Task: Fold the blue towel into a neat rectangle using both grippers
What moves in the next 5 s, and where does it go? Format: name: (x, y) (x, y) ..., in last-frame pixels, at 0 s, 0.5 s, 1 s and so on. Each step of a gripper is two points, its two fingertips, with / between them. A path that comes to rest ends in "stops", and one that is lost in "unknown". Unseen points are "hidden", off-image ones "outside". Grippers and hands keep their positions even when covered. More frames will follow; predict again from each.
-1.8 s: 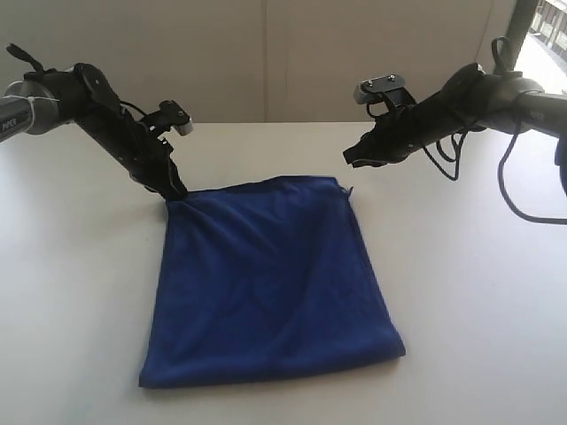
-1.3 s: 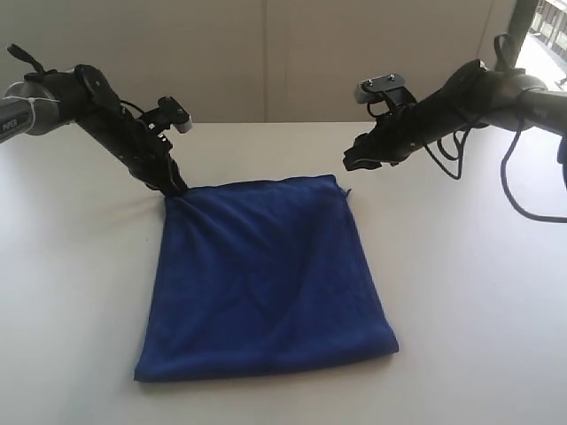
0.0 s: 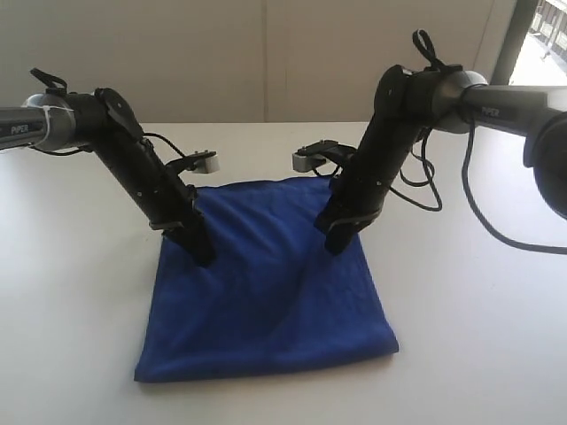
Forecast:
blue towel: (264, 283) (267, 285) (271, 286) (272, 287) stops
robot's left gripper: (211, 262)/(212, 263) (210, 263)/(211, 263) (212, 259)/(213, 259) (209, 231)/(210, 232) (194, 316)/(196, 317) (191, 321)/(193, 322) (183, 325)/(184, 326) (183, 255)/(183, 257) (164, 343)/(163, 346) (167, 339)/(152, 391) (164, 347)/(150, 401)
robot's right gripper: (329, 256)/(329, 256) (346, 279)/(346, 279) (352, 277)/(352, 277) (352, 252)/(352, 252) (362, 307)/(362, 307) (365, 321)/(365, 321) (379, 329)/(379, 329) (394, 274)/(394, 274) (383, 338)/(383, 338) (395, 385)/(385, 346) (392, 391)/(383, 353)

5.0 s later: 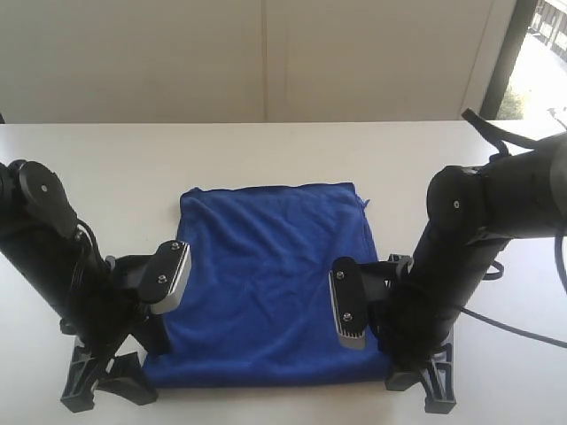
blue towel: (273, 291) (273, 291) (273, 290) (284, 307) (283, 294) (281, 279) (275, 272) (276, 257) (285, 252) stops
robot's left gripper: (164, 347)/(150, 401) (169, 355)/(157, 403) (167, 362)/(160, 390) (159, 372)/(157, 378) (157, 340)/(155, 346) (163, 271)/(163, 277) (161, 240)/(162, 246) (166, 207)/(167, 212) (194, 196)/(195, 201) (204, 208)/(205, 213) (200, 191)/(207, 224)
robot's right gripper: (392, 391)/(383, 353) (389, 391)/(381, 353) (384, 384)/(381, 371) (405, 419)/(405, 416) (400, 348)/(400, 346) (393, 275)/(393, 273) (381, 255)/(382, 253) (383, 226)/(384, 224) (391, 220)/(392, 219) (385, 224)/(386, 223) (377, 246)/(386, 231)

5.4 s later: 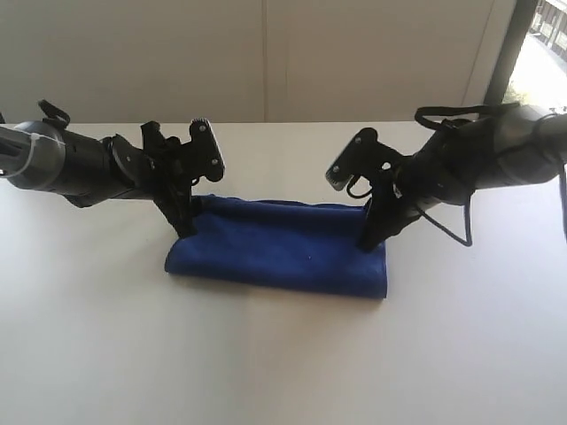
blue towel: (282, 247) (282, 245) (283, 245) (283, 245) (286, 241) (289, 240) (292, 239) (296, 238) stops
robot's left gripper: (186, 157)/(204, 202) (176, 130)/(198, 175) (233, 175)/(234, 177) (202, 243)/(203, 245) (203, 250)/(204, 252) (219, 168)/(220, 170) (208, 197)/(210, 198) (208, 181)/(210, 183) (101, 40)/(104, 40) outside outside/(1, 329)
robot's right gripper: (372, 224)/(387, 203) (399, 206)/(416, 186) (398, 172)/(399, 172) (348, 257)/(348, 257) (359, 256)/(359, 256) (358, 171)/(358, 171) (359, 209)/(359, 209) (371, 180)/(371, 180) (494, 26)/(494, 26) outside outside

